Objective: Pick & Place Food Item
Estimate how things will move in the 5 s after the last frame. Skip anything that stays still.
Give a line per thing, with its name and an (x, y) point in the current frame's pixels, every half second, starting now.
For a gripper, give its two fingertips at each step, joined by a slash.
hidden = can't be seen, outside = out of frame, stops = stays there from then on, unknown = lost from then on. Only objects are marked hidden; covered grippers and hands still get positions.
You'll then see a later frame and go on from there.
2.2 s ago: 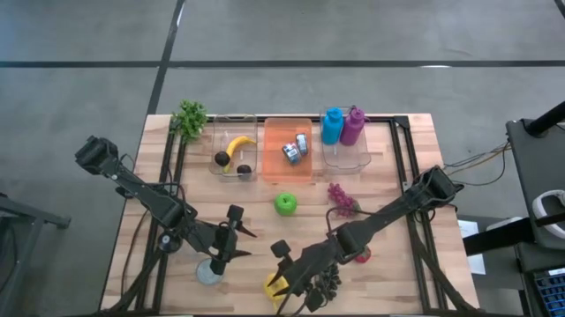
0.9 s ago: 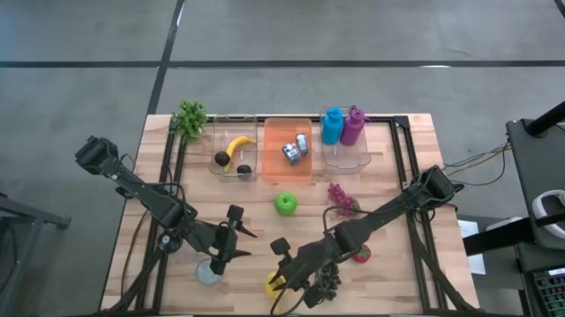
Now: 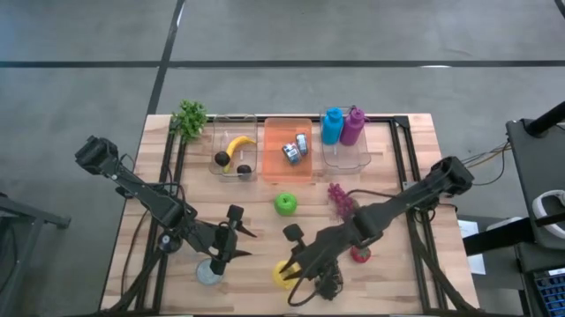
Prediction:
yellow bottle: (287, 275) (301, 233) (323, 178) (342, 144) (357, 138) (359, 138) (358, 141) (358, 143) stops
robot's right gripper: (284, 278)/(282, 274) (300, 233)/(299, 228) (328, 171)/(329, 166) (350, 129)/(353, 126) (367, 124)/(370, 122) (368, 125)/(371, 124) (365, 129)/(368, 128) (364, 132)/(367, 131) stops

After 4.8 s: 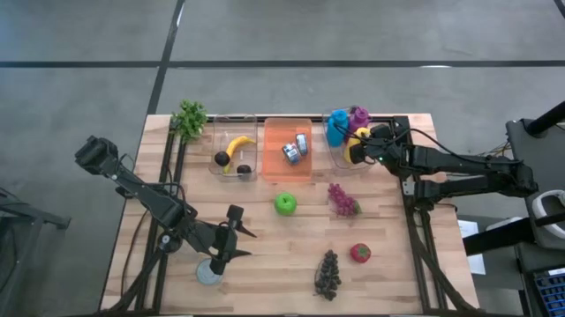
robot's right gripper: (362, 133)/(370, 130) (362, 133)/(370, 129) (360, 129)/(368, 126) (357, 133)/(364, 129) (349, 154)/(352, 151) (349, 190)/(349, 189) (344, 218)/(344, 216) (341, 225)/(341, 222) (336, 222)/(339, 212) (337, 210)/(343, 202) (337, 206)/(342, 199)

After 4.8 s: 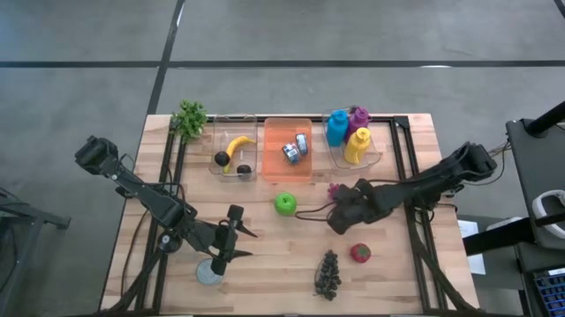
purple grapes: (343, 200) (343, 200) (341, 200) (328, 211) (316, 222) (299, 230) (289, 234) stops
robot's left gripper: (257, 238)/(252, 254) (257, 237)/(252, 254) (257, 237)/(252, 254) (257, 238)/(252, 254) (256, 237)/(251, 254) (258, 234)/(254, 250) (267, 225)/(265, 242) (277, 223)/(276, 239) stops
robot's right gripper: (336, 207)/(342, 200) (337, 206)/(342, 201) (339, 203)/(340, 203) (330, 204)/(330, 204) (315, 217)/(315, 217) (297, 233)/(297, 233) (290, 236)/(290, 236) stops

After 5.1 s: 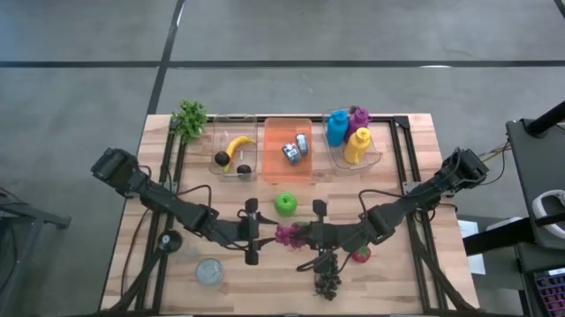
purple grapes: (292, 235) (293, 236) (293, 236) (293, 238) (291, 234) (285, 219) (269, 190) (252, 161) (242, 140) (238, 141) (236, 143)
robot's left gripper: (279, 225)/(279, 238) (281, 229)/(281, 236) (281, 232)/(281, 232) (281, 232)/(281, 232) (281, 231)/(281, 232) (275, 217)/(275, 217) (259, 192)/(259, 193) (241, 165)/(241, 165) (234, 143)/(234, 143) (231, 141)/(231, 141) (231, 146)/(231, 146)

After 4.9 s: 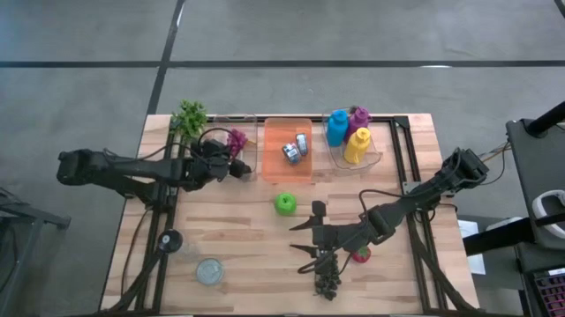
purple grapes: (236, 143) (237, 145) (238, 149) (239, 160) stops
robot's left gripper: (231, 145)/(231, 145) (233, 149)/(233, 149) (232, 149)/(234, 150) (230, 148)/(235, 150) (235, 149)/(240, 152) (240, 160)/(241, 161) (245, 188)/(245, 188) (244, 206)/(244, 206) (245, 214)/(245, 214) (242, 228)/(242, 228) (241, 230)/(241, 231)

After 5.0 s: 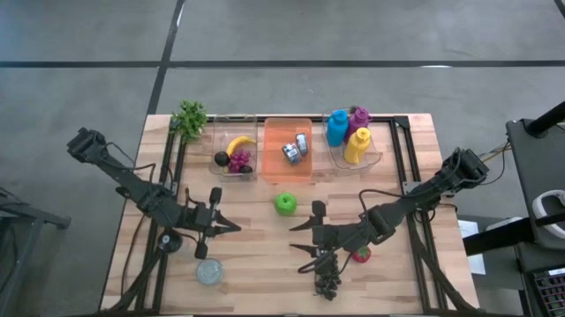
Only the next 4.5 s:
robot's right gripper: (290, 244)/(290, 231) (303, 240)/(303, 238) (322, 247)/(322, 247) (343, 257)/(343, 257) (340, 261)/(339, 255) (330, 266)/(328, 257) (330, 265)/(329, 258) (329, 264)/(328, 258) (328, 262)/(328, 262) (321, 265)/(321, 265)

